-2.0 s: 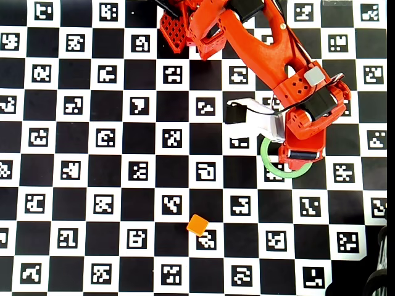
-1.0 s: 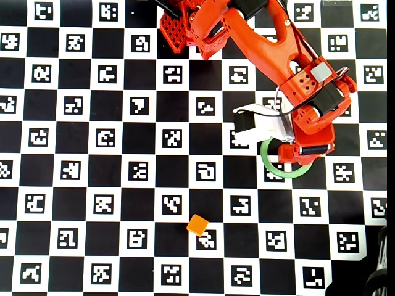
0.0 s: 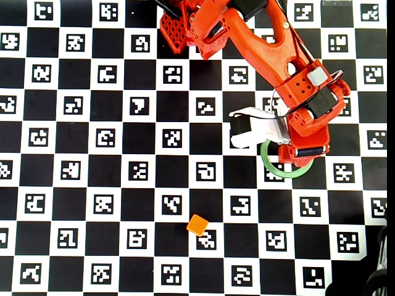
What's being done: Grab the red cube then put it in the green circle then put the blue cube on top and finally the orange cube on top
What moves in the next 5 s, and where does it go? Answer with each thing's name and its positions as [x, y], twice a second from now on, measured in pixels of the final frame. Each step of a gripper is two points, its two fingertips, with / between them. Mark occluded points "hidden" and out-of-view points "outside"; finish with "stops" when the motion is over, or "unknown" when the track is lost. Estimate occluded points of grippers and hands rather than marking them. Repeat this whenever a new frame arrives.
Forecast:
red robot gripper: [297, 160]/[295, 141] [294, 161]/[293, 142] [293, 162]/[291, 144] [293, 162]/[291, 144] [292, 162]/[290, 144] [292, 162]/[290, 143] [292, 162]/[291, 143] [293, 161]/[292, 143] [292, 160]/[291, 142] [291, 163]/[291, 141] [286, 178]/[289, 141]

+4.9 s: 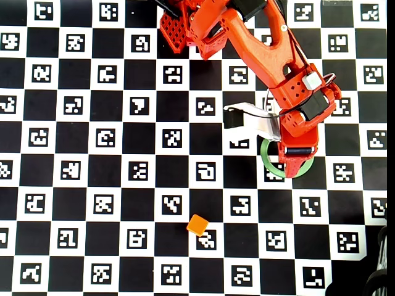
red robot gripper: [289, 177]/[292, 141] [272, 182]/[275, 144] [256, 187]/[259, 148] [239, 196]/[243, 156] [227, 222]/[230, 180] [214, 247]/[216, 204] [200, 260]/[203, 216] [194, 262]/[197, 218] [195, 261]/[197, 217] [194, 260]/[199, 216] [190, 258]/[200, 216]

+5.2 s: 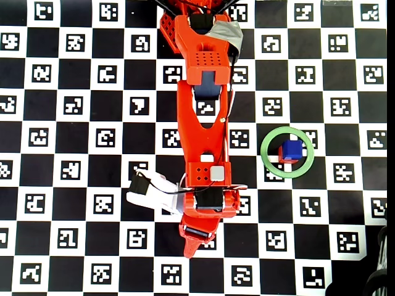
orange cube: hidden hidden hidden hidden hidden hidden hidden hidden [289, 144] [308, 140] [310, 143]
red robot gripper: [188, 257]/[200, 216] [186, 257]/[201, 217] [183, 256]/[202, 217] [189, 242]/[202, 217] [196, 231]/[204, 215] [199, 228]/[207, 212] [215, 203]/[223, 186] [248, 179]/[253, 159] [288, 155]/[291, 134] [310, 151]/[310, 130] [313, 154]/[311, 134]

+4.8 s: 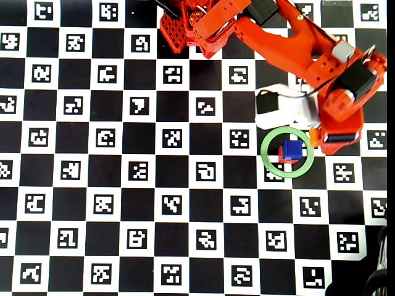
orange cube: [320, 137] [295, 152] [305, 146] [302, 146] [299, 146] [296, 146] stops
red robot gripper: [323, 148]/[321, 128] [297, 162]/[296, 142] [308, 156]/[305, 136] [305, 156]/[302, 136] [301, 156]/[299, 136] [299, 157]/[297, 136] stops

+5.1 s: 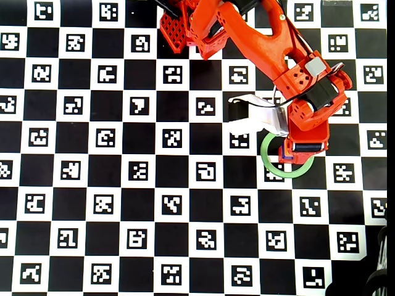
red robot gripper: [296, 157]/[295, 137] [299, 166]/[296, 136] [305, 170]/[299, 132] [303, 169]/[299, 128] [276, 173]/[276, 128] [239, 167]/[232, 136] [218, 148]/[212, 130] [197, 129]/[191, 124] [192, 124]/[187, 122] [192, 115]/[188, 113] [191, 109]/[187, 107]

